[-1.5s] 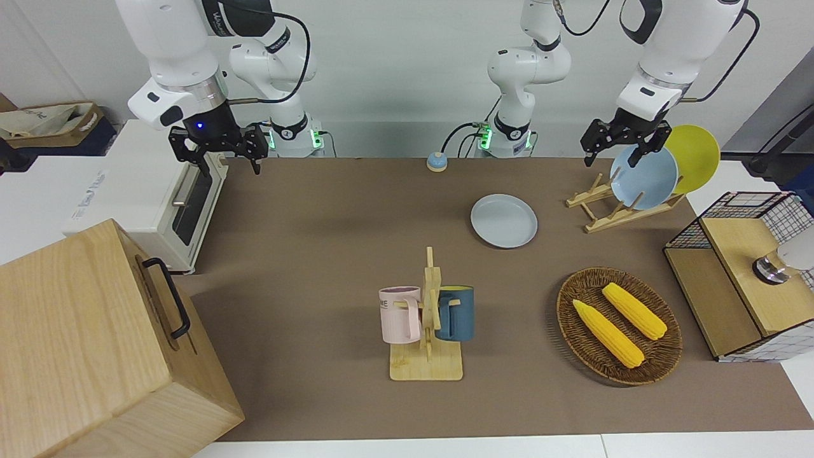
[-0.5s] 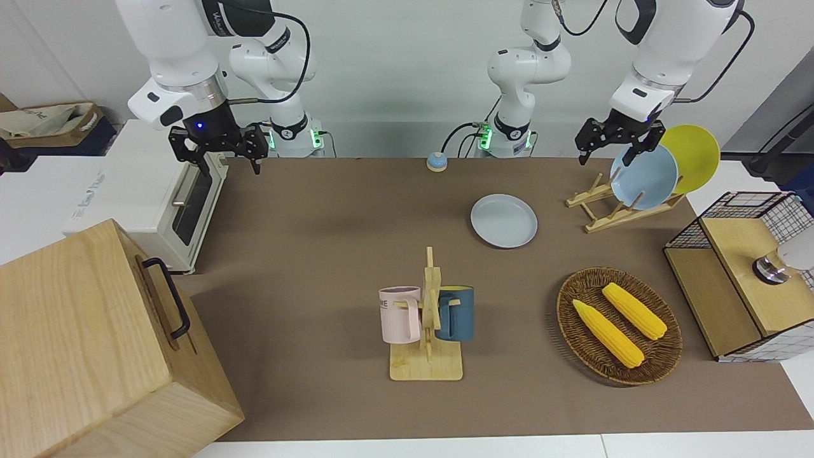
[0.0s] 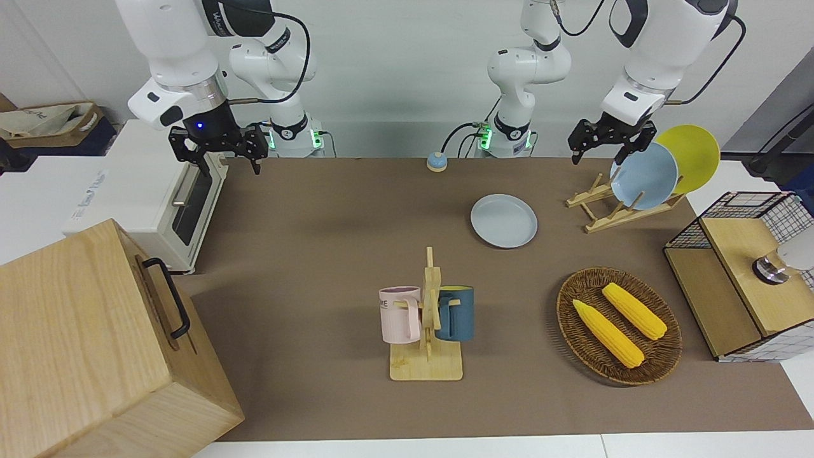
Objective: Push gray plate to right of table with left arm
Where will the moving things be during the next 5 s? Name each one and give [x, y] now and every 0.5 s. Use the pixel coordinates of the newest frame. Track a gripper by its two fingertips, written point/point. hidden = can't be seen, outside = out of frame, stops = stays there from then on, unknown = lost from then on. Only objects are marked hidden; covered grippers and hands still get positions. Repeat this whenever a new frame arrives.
gray plate: [504, 220] [504, 220] [504, 220] [504, 220] [504, 220] [504, 220] [504, 220] [504, 220] [502, 221] [489, 222] [472, 222]
right gripper: [575, 164]/[618, 165] [562, 175]/[602, 176] [549, 186]/[586, 186] [536, 197]/[571, 197] [527, 206]/[561, 206] [520, 215]/[551, 215] [517, 219]/[547, 219] [520, 221]/[541, 221] [526, 222]/[534, 222] [515, 222]/[519, 222] [499, 222]/[502, 222]

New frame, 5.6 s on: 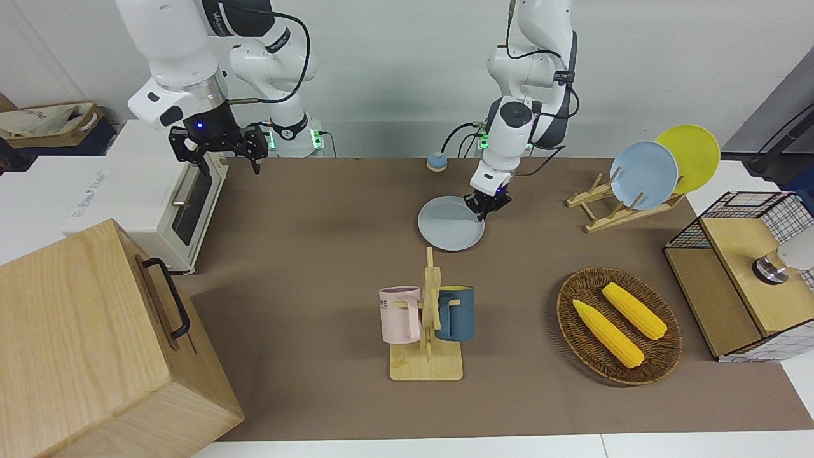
gray plate: [452, 223] [413, 223] [385, 225] [363, 225] [341, 226] [326, 226] stops
right gripper: [478, 221]/[482, 221] [441, 219]/[445, 219] [413, 221]/[417, 221] [391, 220]/[395, 220] [369, 221]/[373, 221] [354, 223]/[359, 223] [350, 224]/[364, 222] [345, 224]/[377, 219] [349, 225]/[382, 220] [378, 223]/[412, 218] [452, 207]/[488, 204]

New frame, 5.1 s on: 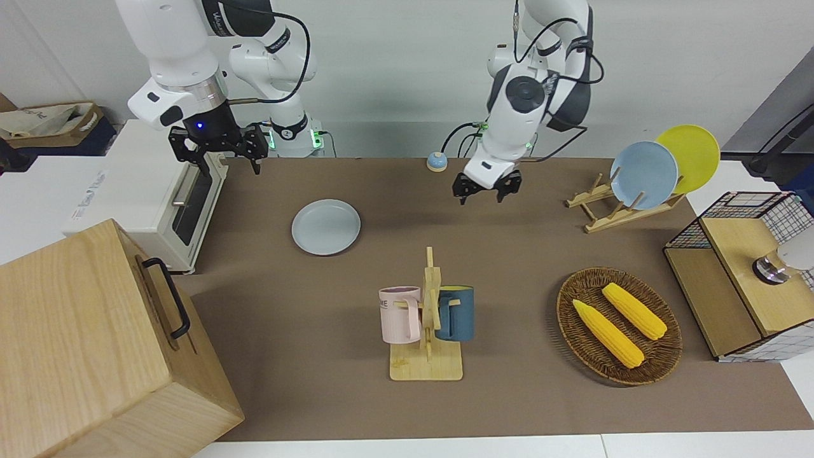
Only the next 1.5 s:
right gripper: [462, 205]/[499, 202] [545, 179]/[586, 182] [568, 170]/[610, 173] [575, 168]/[618, 169]

